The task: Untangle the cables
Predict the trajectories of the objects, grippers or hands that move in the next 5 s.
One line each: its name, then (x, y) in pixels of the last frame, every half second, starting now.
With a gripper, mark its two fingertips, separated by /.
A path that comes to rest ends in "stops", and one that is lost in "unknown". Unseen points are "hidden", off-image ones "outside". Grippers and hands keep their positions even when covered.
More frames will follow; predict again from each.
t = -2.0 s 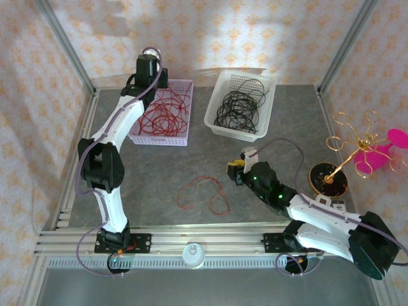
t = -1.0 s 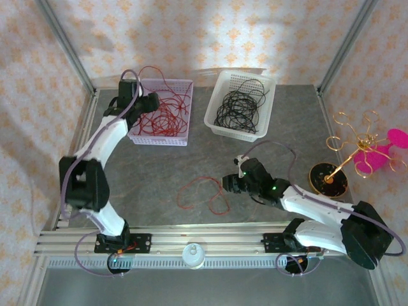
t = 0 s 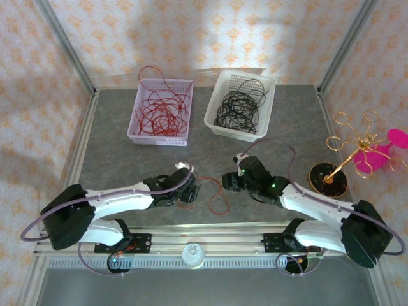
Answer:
red cable: (205, 194) (206, 195) (206, 187) (204, 182) (203, 180) (200, 173) (196, 163) (197, 160) (197, 158) (198, 156) (200, 146)
robot's left gripper: (180, 184)/(194, 189) (184, 189)/(187, 190) (190, 180)/(190, 180) (190, 174)/(190, 174) (191, 172)/(191, 172) (192, 169)/(192, 169) (186, 157)/(186, 157) (187, 151)/(187, 151) (188, 151)/(188, 151) (189, 150)/(189, 150) (178, 141)/(178, 141)
robot's right gripper: (224, 179)/(233, 177) (229, 193)/(235, 192) (224, 192)/(231, 190) (218, 190)/(224, 187) (216, 191)/(221, 188) (214, 180)/(215, 180) (213, 177)/(218, 174) (210, 174)/(217, 164) (202, 161)/(208, 151) (202, 149)/(204, 146) (221, 136)/(221, 136)

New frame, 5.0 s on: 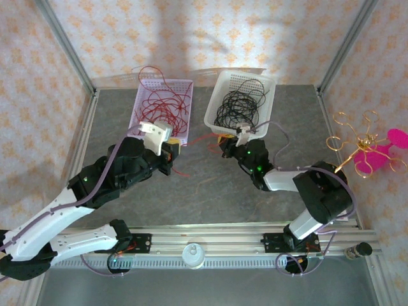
red cable: (200, 146) (229, 136) (221, 141) (215, 147) (215, 144) (214, 141) (212, 132) (197, 105) (173, 110) (177, 128) (187, 133)
robot's left gripper: (179, 141)/(179, 141) (163, 128)/(164, 128) (186, 136)/(203, 145) (200, 134)/(206, 138) (195, 135)/(195, 135) (189, 143)/(190, 143) (171, 131)/(171, 131) (157, 118)/(157, 118) (131, 99)/(131, 99) (151, 109)/(151, 109) (161, 110)/(161, 110)
robot's right gripper: (220, 136)/(220, 136) (242, 144)/(242, 144) (233, 137)/(233, 137) (226, 143)/(226, 143) (239, 132)/(239, 132) (242, 130)/(242, 130) (257, 126)/(265, 125) (263, 125)/(277, 126) (272, 131)/(285, 134) (230, 137)/(241, 127) (198, 133)/(208, 123)

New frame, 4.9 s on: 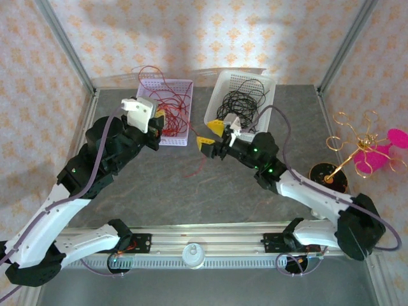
red cable: (187, 135) (188, 125) (186, 131) (191, 124) (190, 120) (189, 116) (194, 106) (175, 83) (161, 81) (162, 96) (163, 110)
robot's left gripper: (162, 111)/(162, 111) (162, 104)/(162, 104) (165, 104)/(165, 104) (168, 103)/(168, 103) (166, 98)/(166, 99) (160, 92)/(160, 92) (153, 78)/(153, 78) (144, 51)/(144, 51) (138, 35)/(138, 35) (142, 62)/(142, 62) (150, 98)/(155, 97)
robot's right gripper: (198, 138)/(207, 125) (198, 122)/(209, 117) (229, 127)/(247, 120) (206, 156)/(217, 144) (207, 142)/(216, 141) (216, 143)/(216, 143) (233, 151)/(233, 151) (235, 157)/(245, 154) (234, 163)/(243, 160) (236, 166)/(245, 162) (252, 155)/(264, 156)

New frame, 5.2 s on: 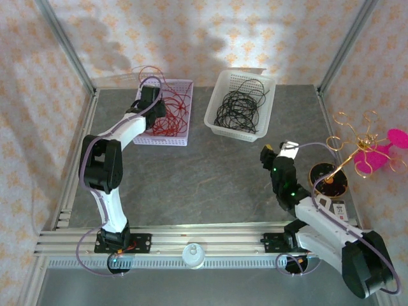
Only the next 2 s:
robot's left gripper: (147, 107)/(159, 106) (132, 106)/(154, 102) (121, 128)/(144, 122) (116, 152)/(139, 148) (116, 146)/(139, 143)
robot's right gripper: (269, 146)/(282, 150) (286, 143)/(301, 149) (281, 140)/(297, 145) (278, 139)/(299, 145) (278, 139)/(299, 144)

